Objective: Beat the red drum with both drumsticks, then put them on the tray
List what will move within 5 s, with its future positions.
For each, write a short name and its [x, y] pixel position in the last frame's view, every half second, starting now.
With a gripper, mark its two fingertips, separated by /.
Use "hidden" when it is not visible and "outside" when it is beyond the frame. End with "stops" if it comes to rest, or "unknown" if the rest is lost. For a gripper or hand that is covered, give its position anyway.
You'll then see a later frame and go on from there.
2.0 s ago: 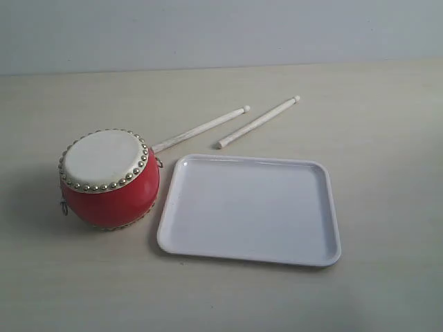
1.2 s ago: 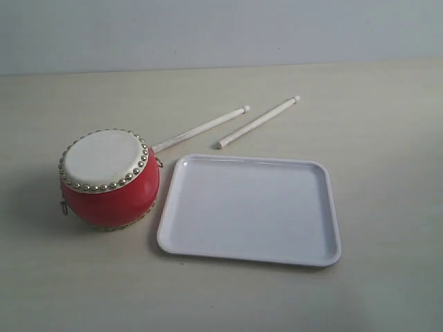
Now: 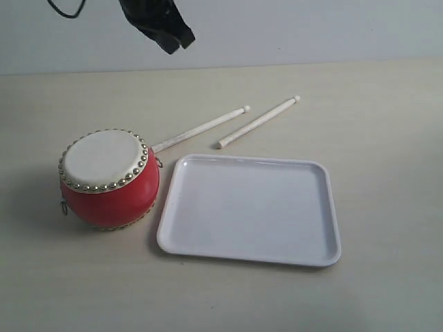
white wooden drumstick: [258, 122] [258, 122] [258, 122] [258, 122] [258, 122] [262, 124] [265, 125] [266, 126] [306, 83] [319, 67] [306, 49]
robot's left gripper: [174, 50]/[174, 50] [197, 83]/[212, 96] [219, 106]/[238, 124] [220, 120]/[238, 139] [231, 123]/[248, 142] [231, 124]/[248, 143] [229, 132]/[244, 149] [233, 138]/[239, 144] [263, 96]/[270, 100] [294, 95]/[301, 99] [275, 87]/[283, 92]

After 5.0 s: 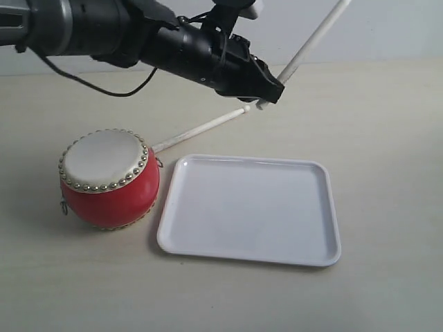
white wooden drumstick: [306, 49] [317, 57] [228, 12] [269, 14] [268, 14] [273, 14] [300, 26] [298, 25] [300, 24] [306, 23] [311, 18]
robot's left gripper: [275, 87]/[283, 92] [280, 104]/[288, 111] [217, 42]/[227, 46] [254, 57]/[261, 61] [251, 55]/[259, 59] [259, 55]/[267, 59] [285, 65]/[292, 70] [279, 65]/[287, 70] [282, 66]/[290, 69] [290, 73]/[299, 76] [232, 43]/[271, 48]
robot's right gripper: outside outside outside [400, 49]/[400, 49] [290, 57]/[303, 53] [270, 19]/[288, 19] [269, 10]/[285, 13] [273, 12]/[276, 15] [274, 10]/[278, 13] [275, 15]/[279, 18] [280, 15]/[285, 18]

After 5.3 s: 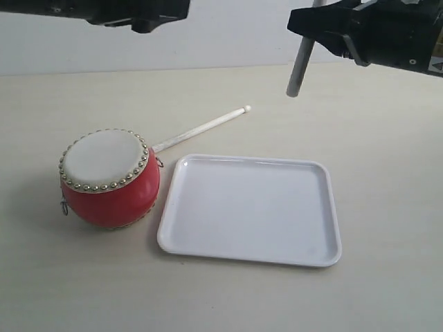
white wooden drumstick: [315, 15] [321, 16] [325, 42] [327, 44] [327, 44] [327, 44] [327, 44] [327, 44] [327, 43] [326, 41] [323, 0]
white wooden drumstick: [200, 129] [200, 129] [200, 129] [200, 129] [200, 129] [200, 129] [200, 129] [200, 129] [199, 108] [194, 52] [180, 37]
robot's left gripper: outside/[189, 9] outside/[116, 14] [131, 42]/[162, 67] [159, 88]/[182, 111] [163, 112]/[181, 136] [164, 128]/[180, 150] [163, 133]/[179, 156] [166, 137]/[176, 152] [168, 134]/[173, 140] [162, 76]/[170, 81] [151, 72]/[160, 76]
robot's right gripper: [287, 18]/[294, 21] [295, 25]/[303, 26] [301, 58]/[309, 58] [303, 59]/[312, 58] [303, 59]/[312, 58] [303, 59]/[312, 58] [303, 59]/[312, 58] [303, 59]/[312, 58] [303, 59]/[312, 58] [303, 57]/[311, 56] outside

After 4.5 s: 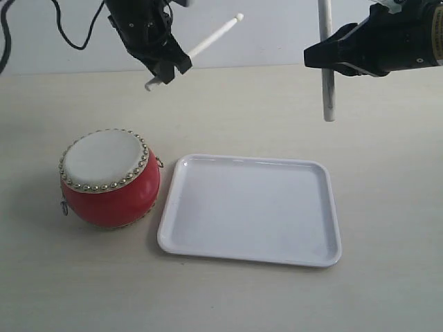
white wooden drumstick: [326, 41] [323, 0] [285, 0] hidden [305, 35] [277, 115] [217, 139] [174, 156] [168, 164] [180, 177] [175, 96]
white wooden drumstick: [194, 52] [180, 37] [123, 18] [115, 7] [102, 66] [52, 155] [19, 170] [1, 179] [2, 170] [1, 145] [13, 195]
robot's left gripper: [162, 76]/[170, 81] [151, 72]/[160, 76] [106, 54]/[118, 60] [99, 43]/[111, 49] [77, 107]/[89, 113] [24, 202]/[38, 206] [4, 256]/[19, 262] outside outside outside outside
robot's right gripper: [303, 57]/[311, 56] outside outside outside [306, 57]/[315, 51] [272, 136]/[282, 132] [219, 208]/[227, 197] [183, 203]/[191, 194] [150, 135]/[160, 126] [183, 184]/[191, 174] [151, 150]/[161, 141]

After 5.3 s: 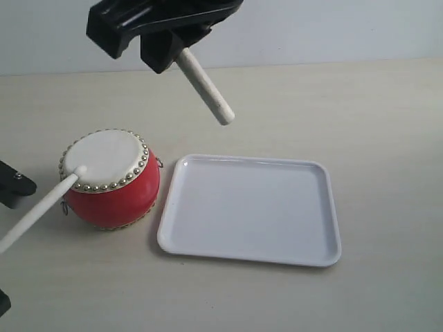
white wooden drumstick: [171, 44] [169, 155] [170, 148] [187, 34] [166, 156] [147, 151] [169, 55] [239, 22] [301, 50] [298, 127] [265, 148]
white wooden drumstick: [21, 228] [6, 146] [3, 136] [13, 220] [2, 146] [0, 137] [35, 192] [37, 158] [43, 91] [61, 62] [64, 58]
robot's left gripper: outside outside outside outside outside outside outside outside/[2, 241] [47, 171]/[60, 177] [70, 126]/[84, 132] [71, 122]/[84, 129]
robot's right gripper: [144, 71]/[157, 61] [177, 214]/[185, 205] [152, 177]/[161, 168] [145, 15]/[161, 6] [168, 193]/[177, 184] [167, 222]/[175, 214] [139, 67]/[154, 58] [192, 54]/[205, 44] [302, 77]/[313, 69] [307, 164]/[311, 154] [275, 168]/[277, 160]

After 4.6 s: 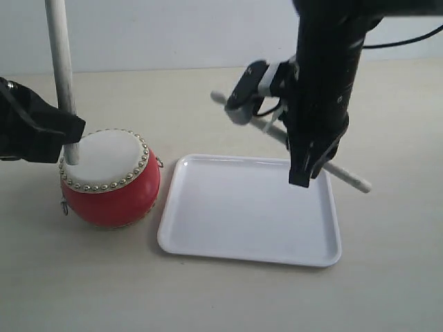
white wooden drumstick: [290, 142] [261, 148] [247, 153] [245, 153] [237, 146] [228, 143] [239, 146] [251, 162] [270, 168] [270, 184] [269, 190]
white wooden drumstick: [62, 59] [64, 57] [64, 57] [64, 58] [64, 59] [64, 59] [64, 59] [64, 59] [64, 59] [67, 49] [57, 40]
robot's left gripper: [70, 125]/[84, 132] [72, 121]/[85, 128] [72, 119]/[85, 126] [72, 121]/[85, 128] [72, 122]/[85, 129] [72, 122]/[85, 129] [72, 122]/[85, 129] [72, 122]/[85, 129] [72, 122]/[85, 129] [78, 99]/[92, 106] [82, 79]/[95, 84]
robot's right gripper: [306, 176]/[309, 166] [271, 167]/[273, 158] [252, 181]/[254, 173] [264, 181]/[266, 173] [252, 177]/[254, 169] [239, 174]/[242, 166] [254, 175]/[256, 167] [266, 184]/[267, 176] [289, 188]/[290, 180] [264, 187]/[275, 159] [205, 154]/[221, 131]

